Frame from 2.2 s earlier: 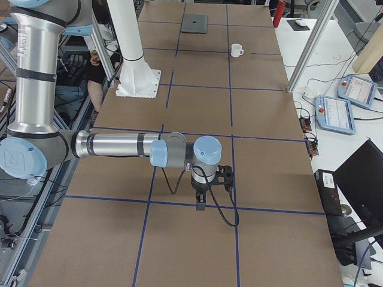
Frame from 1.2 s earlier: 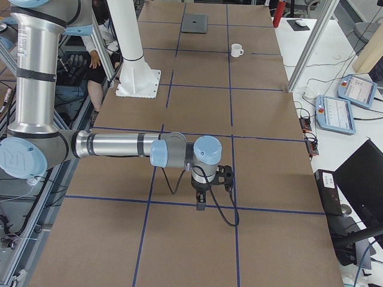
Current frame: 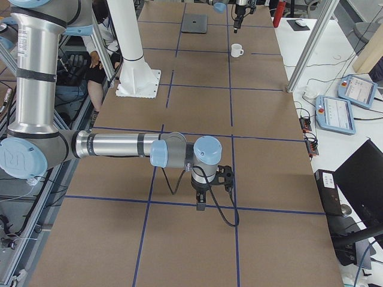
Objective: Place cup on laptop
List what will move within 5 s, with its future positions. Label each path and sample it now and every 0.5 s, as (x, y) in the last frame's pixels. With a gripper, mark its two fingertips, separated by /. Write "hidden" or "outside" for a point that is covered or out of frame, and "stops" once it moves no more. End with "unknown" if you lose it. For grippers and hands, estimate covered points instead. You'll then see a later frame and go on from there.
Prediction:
white cup: (237, 50) (237, 50) (237, 50) (235, 47) (231, 40) (228, 33) (216, 24) (201, 16) (195, 15) stops
right gripper: (235, 33)/(235, 30) (237, 42)/(237, 39) (240, 50)/(240, 48) (239, 51)/(239, 49) (236, 44)/(236, 42) (233, 38)/(233, 36) (222, 29)/(222, 27) (206, 20)/(206, 18) (200, 18)/(200, 16) stops

